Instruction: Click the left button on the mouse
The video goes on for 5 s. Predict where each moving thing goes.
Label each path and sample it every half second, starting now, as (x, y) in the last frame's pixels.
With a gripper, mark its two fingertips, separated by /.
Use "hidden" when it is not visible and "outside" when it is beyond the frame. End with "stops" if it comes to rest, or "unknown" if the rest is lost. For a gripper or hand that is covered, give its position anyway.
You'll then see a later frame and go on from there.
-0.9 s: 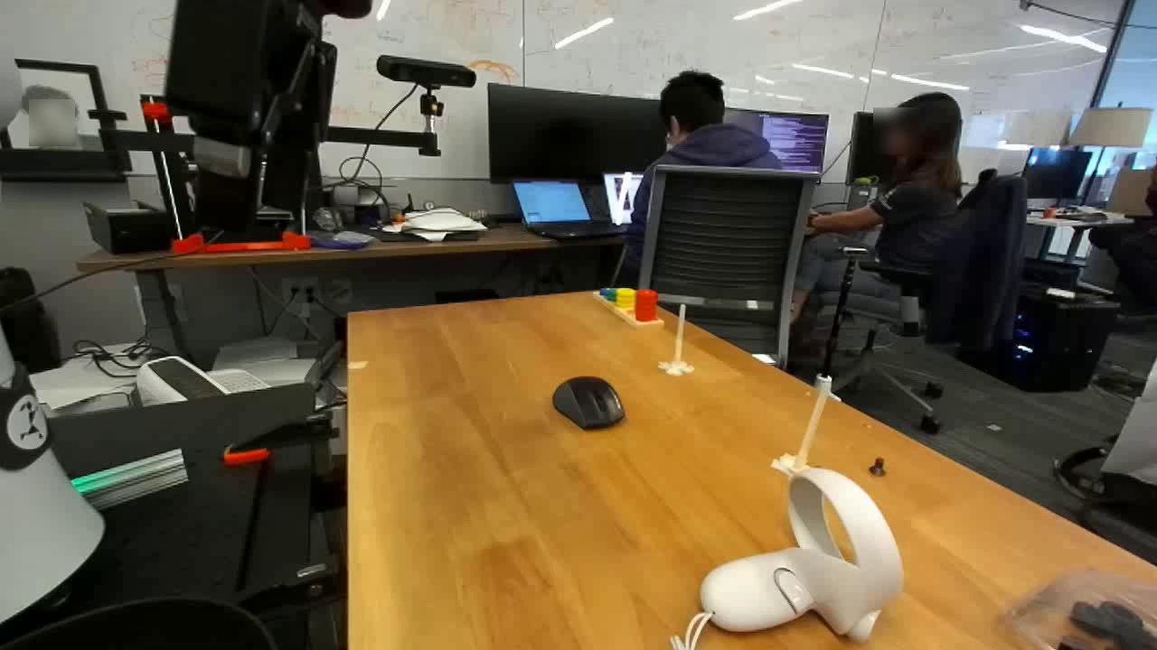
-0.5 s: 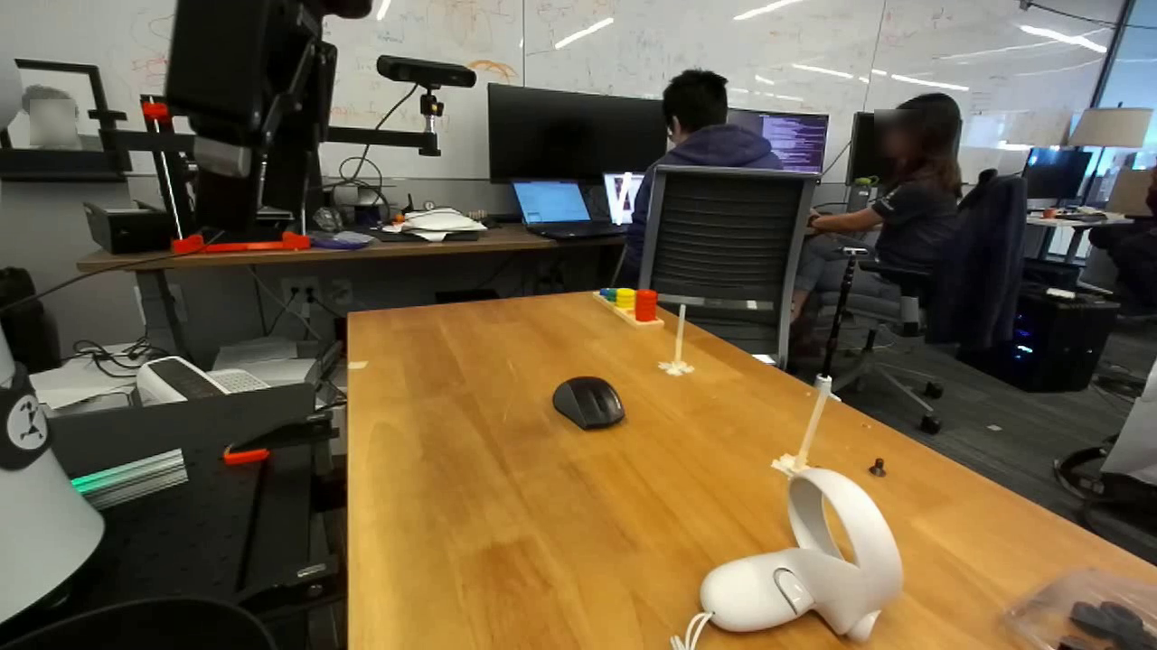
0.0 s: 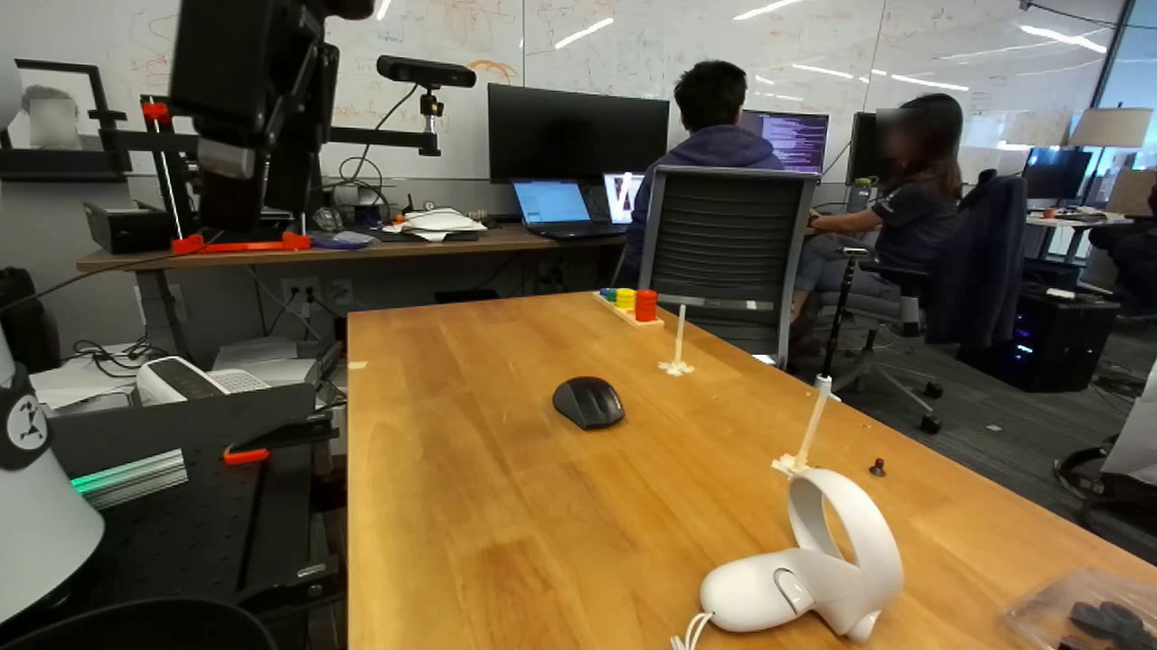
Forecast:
gripper: (230, 233)/(282, 216) (536, 238)/(511, 227) (657, 303)/(615, 281) (661, 347)/(636, 331) (636, 356)/(632, 353) (622, 384)/(617, 379) (617, 393)/(612, 389) (619, 391)/(614, 386) (637, 366)/(632, 361) (644, 331)/(638, 327) (657, 286)/(635, 275)

